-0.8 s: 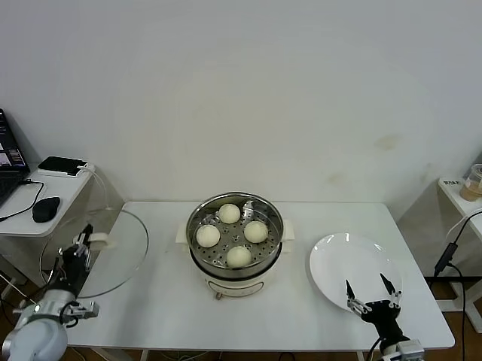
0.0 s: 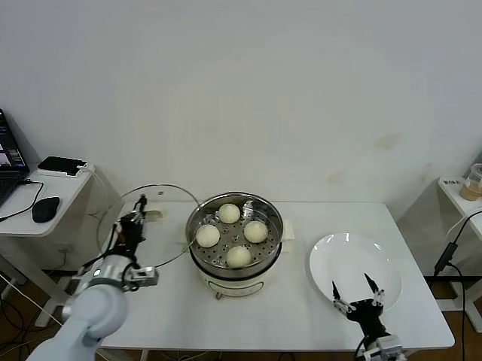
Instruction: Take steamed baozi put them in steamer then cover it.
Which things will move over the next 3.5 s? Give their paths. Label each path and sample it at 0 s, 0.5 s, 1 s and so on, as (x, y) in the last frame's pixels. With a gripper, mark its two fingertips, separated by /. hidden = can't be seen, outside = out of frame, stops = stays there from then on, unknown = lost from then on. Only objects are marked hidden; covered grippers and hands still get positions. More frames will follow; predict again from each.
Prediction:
glass steamer lid with cream handle: (150, 225) (191, 215) (224, 219) (234, 225) (235, 228) stops
robot's left gripper: (143, 182)/(144, 184) (187, 171)/(188, 174) (223, 176)/(223, 178) (233, 181)/(233, 183) (235, 185)/(235, 187) (234, 184)/(235, 191) (227, 182)/(230, 202) (203, 198)/(220, 221)
robot's right gripper: (370, 264)/(338, 271) (352, 264)/(321, 272) (346, 265)/(317, 275) (345, 267)/(315, 276) (343, 267)/(313, 277) (341, 268)/(312, 278) (339, 270)/(310, 280) (345, 272)/(316, 283)

